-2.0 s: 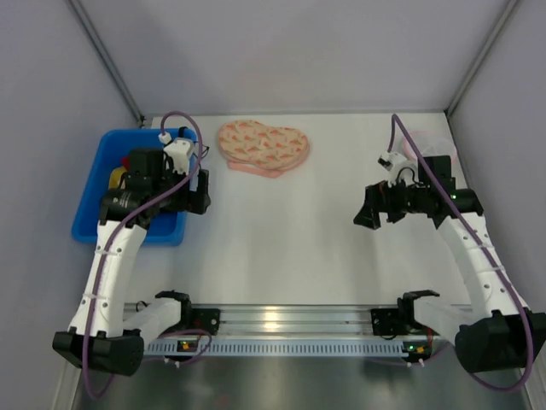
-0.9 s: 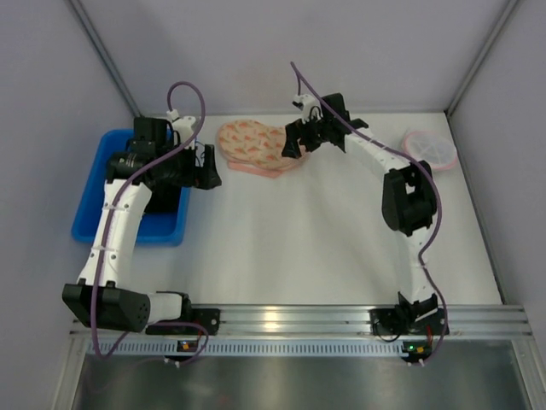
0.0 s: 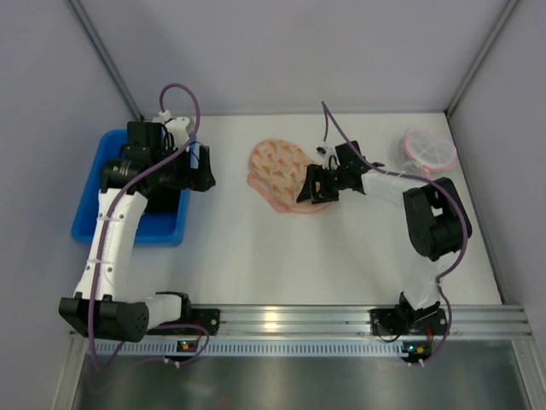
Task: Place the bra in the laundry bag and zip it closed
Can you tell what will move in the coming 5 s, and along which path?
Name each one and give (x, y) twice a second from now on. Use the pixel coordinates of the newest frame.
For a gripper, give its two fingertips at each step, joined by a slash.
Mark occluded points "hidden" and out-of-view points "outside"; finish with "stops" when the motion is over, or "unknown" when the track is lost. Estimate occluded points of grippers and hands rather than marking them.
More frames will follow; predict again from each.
pink patterned laundry bag: (288, 178) (289, 179) (289, 179) (286, 185) (281, 195) (282, 191) (298, 188) (312, 196) (320, 208) stops
robot's left gripper: (185, 178)/(214, 182) (183, 173)/(213, 175) (182, 168)/(212, 169) (179, 168)/(209, 169) (179, 168)/(210, 169) (180, 168)/(210, 169) (193, 168)/(221, 171) (198, 167)/(225, 170) (161, 159)/(189, 155) (124, 177)/(151, 171) (106, 206)/(124, 200)
robot's right gripper: (297, 200)/(311, 201) (279, 189)/(293, 177) (279, 209)/(288, 197) (282, 199)/(282, 199) (271, 200)/(271, 200) (287, 185)/(287, 185) (343, 180)/(343, 180) (366, 200)/(366, 200) (378, 220)/(379, 220) (372, 219)/(396, 217) (364, 205)/(389, 198)

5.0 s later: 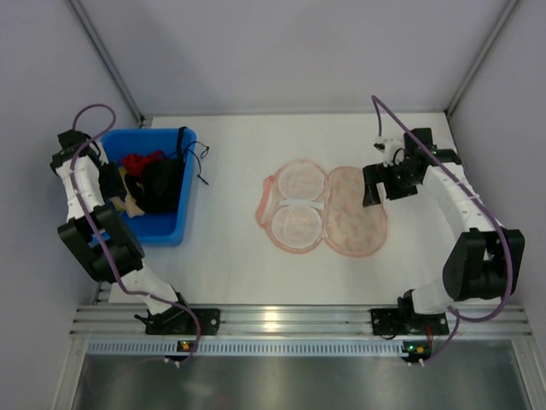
pink patterned laundry bag: (322, 208) (322, 208) (322, 208) (322, 209) (321, 211) (312, 217) stops
beige bra: (129, 199) (128, 198) (125, 195) (111, 170) (141, 157) (207, 168) (247, 198) (273, 214) (274, 215) (275, 217) (278, 217)
robot's left gripper: (106, 206)/(124, 200) (110, 189)/(123, 185) (121, 190)/(121, 190) (85, 151)/(85, 151) (114, 122)/(114, 122) (174, 123)/(174, 123) (239, 170)/(239, 170) (264, 189)/(264, 189) (271, 193)/(271, 193) (269, 194)/(269, 194) (267, 189)/(267, 189)
robot's right gripper: (364, 205)/(389, 198) (350, 205)/(373, 197) (347, 205)/(370, 197) (332, 217)/(353, 208) (325, 232)/(343, 222) (315, 239)/(330, 226) (320, 201)/(333, 176) (310, 179)/(318, 141) (293, 196)/(293, 168) (292, 186)/(292, 185) (300, 198)/(300, 198)

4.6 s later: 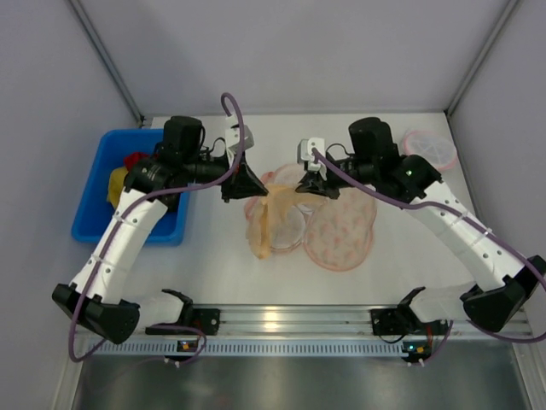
robot's left gripper: (268, 191)/(268, 191) (268, 191)/(268, 192) (270, 183)/(270, 184) (259, 171)/(269, 178) (244, 181)/(257, 189) (240, 200)/(252, 208) (241, 199)/(253, 207) (252, 223)/(255, 236) (273, 265)/(269, 276) (278, 272)/(276, 276) (280, 265)/(278, 270)
robot's right gripper: (295, 189)/(295, 188) (300, 201)/(300, 201) (301, 193)/(301, 192) (303, 178)/(303, 178) (304, 181)/(305, 178) (324, 174)/(331, 166) (342, 222)/(345, 220) (326, 244)/(329, 242) (326, 227)/(328, 225) (328, 230)/(331, 228) (328, 232)/(331, 230)

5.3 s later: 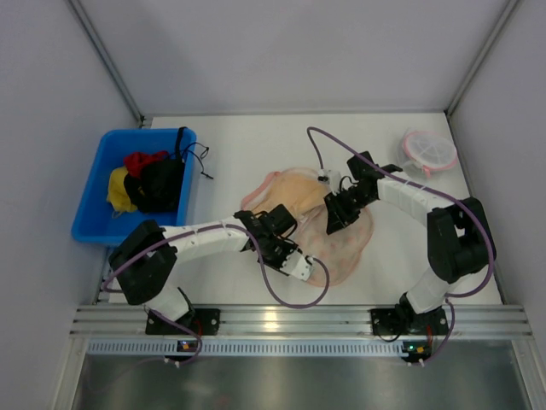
robot's left gripper: (284, 260)/(280, 267) (278, 267)/(278, 267) (291, 233)/(291, 233) (286, 190)/(286, 190) (290, 191)/(289, 201) (303, 216)/(299, 223) (303, 216)/(299, 223) (304, 219)/(304, 219) (306, 207)/(306, 207) (299, 186)/(300, 195) (254, 186)/(260, 192)
robot's right gripper: (328, 232)/(331, 230) (327, 233)/(330, 231) (327, 235)/(330, 233) (326, 235)/(329, 233) (331, 220)/(335, 219) (334, 216)/(337, 214) (338, 214)/(341, 213) (341, 214)/(345, 212) (345, 214)/(348, 213) (349, 217)/(355, 215) (361, 219)/(368, 217)

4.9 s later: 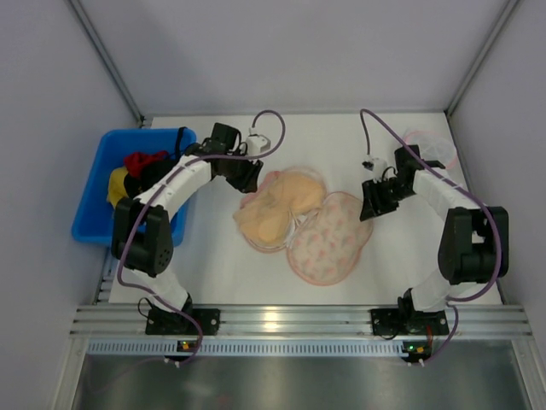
robot's left gripper: (251, 185)/(257, 190) (274, 187)/(281, 194) (275, 193)/(281, 199) (278, 196)/(278, 196) (300, 199)/(300, 199) (307, 214)/(307, 214) (306, 204)/(310, 210) (265, 178)/(274, 184) (283, 202)/(290, 214) (356, 248)/(362, 265) (349, 255)/(355, 267)
robot's right gripper: (361, 219)/(368, 217) (360, 221)/(367, 220) (360, 222)/(367, 220) (359, 222)/(366, 220) (359, 222)/(366, 220) (359, 222)/(365, 221) (358, 222)/(364, 221) (356, 212)/(364, 211) (365, 222)/(378, 222) (384, 203)/(402, 208) (391, 203)/(410, 208)

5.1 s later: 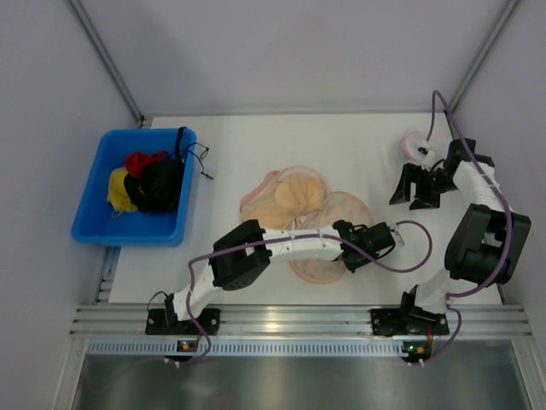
pink patterned laundry bag: (308, 225) (320, 228) (320, 214) (314, 219) (308, 218) (309, 218) (308, 218) (306, 218) stops
beige bra: (282, 209) (307, 227) (314, 223) hidden hidden hidden hidden hidden hidden hidden hidden
robot's left gripper: (351, 258)/(353, 263) (372, 240)/(372, 240) (320, 186)/(320, 186) (292, 214)/(292, 214) (286, 222)/(286, 222) (288, 219)/(288, 219) (279, 210)/(287, 214) (311, 216)/(311, 231) (328, 269)/(319, 278) (324, 255)/(320, 259) (320, 262)/(320, 262)
robot's right gripper: (391, 203)/(410, 208) (390, 202)/(409, 207) (387, 200)/(407, 205) (386, 201)/(405, 205) (356, 213)/(367, 218) (326, 225)/(332, 228) (327, 224)/(327, 224) stops

